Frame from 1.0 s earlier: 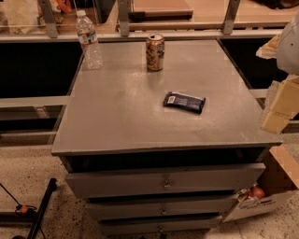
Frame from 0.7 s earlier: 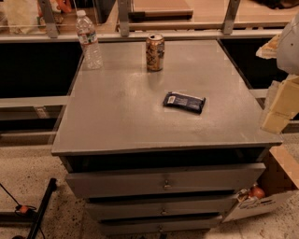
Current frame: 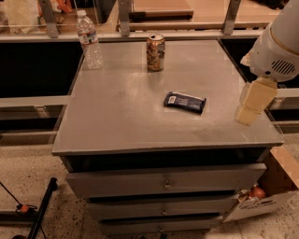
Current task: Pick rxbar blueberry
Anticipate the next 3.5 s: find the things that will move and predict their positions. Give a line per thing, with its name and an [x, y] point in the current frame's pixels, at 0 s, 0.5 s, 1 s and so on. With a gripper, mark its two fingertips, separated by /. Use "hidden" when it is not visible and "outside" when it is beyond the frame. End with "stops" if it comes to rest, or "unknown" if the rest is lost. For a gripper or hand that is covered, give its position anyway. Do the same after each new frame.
robot gripper: [239, 129]/[241, 62] [224, 125]/[233, 69] [212, 123]/[222, 73] [201, 122]/[211, 78] [192, 123]/[201, 88] [190, 114]/[195, 95] [190, 112]/[193, 99] [190, 112]/[192, 99]

